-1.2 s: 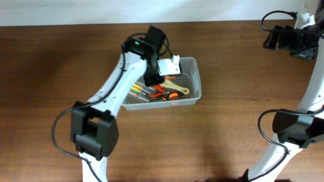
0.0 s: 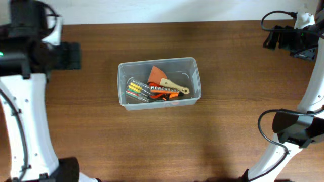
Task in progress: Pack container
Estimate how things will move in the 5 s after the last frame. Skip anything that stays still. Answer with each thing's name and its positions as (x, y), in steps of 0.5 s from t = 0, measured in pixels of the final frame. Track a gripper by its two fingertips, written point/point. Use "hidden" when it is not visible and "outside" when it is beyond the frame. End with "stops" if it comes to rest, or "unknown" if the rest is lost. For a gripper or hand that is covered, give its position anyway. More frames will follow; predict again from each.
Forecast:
robot's left gripper: (48, 55)/(83, 56) (17, 67)/(52, 60) (17, 67)/(52, 60) (17, 67)/(52, 60) (17, 67)/(52, 60) (17, 67)/(52, 60) (17, 67)/(52, 60) (17, 67)/(52, 60) (23, 82)/(61, 75) (49, 105)/(83, 99) (73, 124)/(100, 120)
robot's right gripper: (264, 45)/(289, 53) (222, 46)/(250, 43) (241, 118)/(275, 104) (241, 122)/(274, 115) (221, 126)/(247, 121) (219, 128)/(244, 123) stops

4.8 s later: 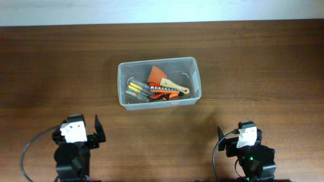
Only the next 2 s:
robot's left gripper: (67, 120)/(96, 116) (75, 126)/(102, 122) stops

